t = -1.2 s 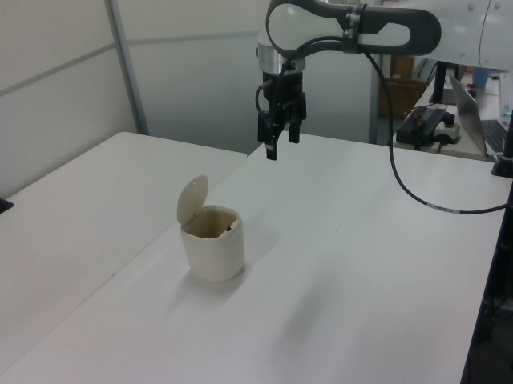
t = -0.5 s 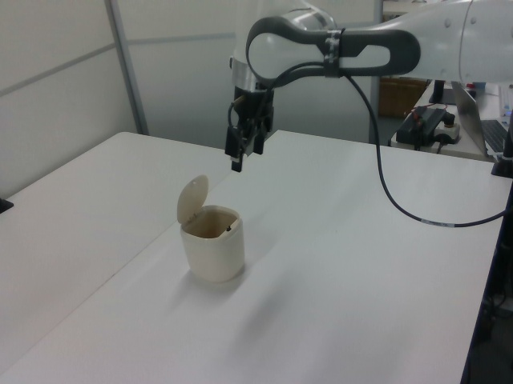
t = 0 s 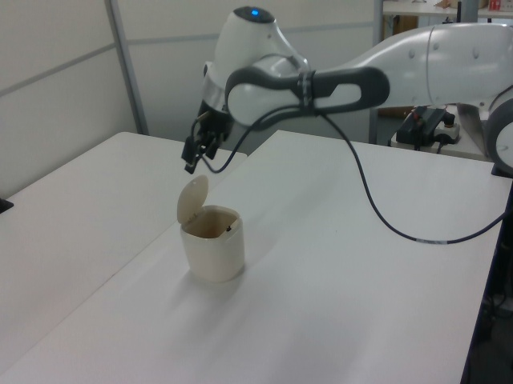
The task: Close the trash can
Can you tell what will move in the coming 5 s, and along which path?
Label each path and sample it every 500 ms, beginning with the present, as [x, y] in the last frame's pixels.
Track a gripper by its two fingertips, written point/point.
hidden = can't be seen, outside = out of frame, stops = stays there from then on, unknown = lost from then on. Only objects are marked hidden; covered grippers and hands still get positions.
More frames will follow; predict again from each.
cream trash can lid: [192, 199] [192, 199] [195, 201] [201, 209] [208, 218] [211, 222] stops
gripper: [209, 157]/[190, 171] [184, 180]/[176, 185] [185, 179]/[184, 179] [208, 200]/[208, 200] [219, 217]/[219, 217] [223, 224]/[223, 225] [222, 217]/[220, 219] [240, 190]/[227, 204] [263, 182]/[244, 204] [280, 171]/[260, 193] [280, 171]/[260, 193]

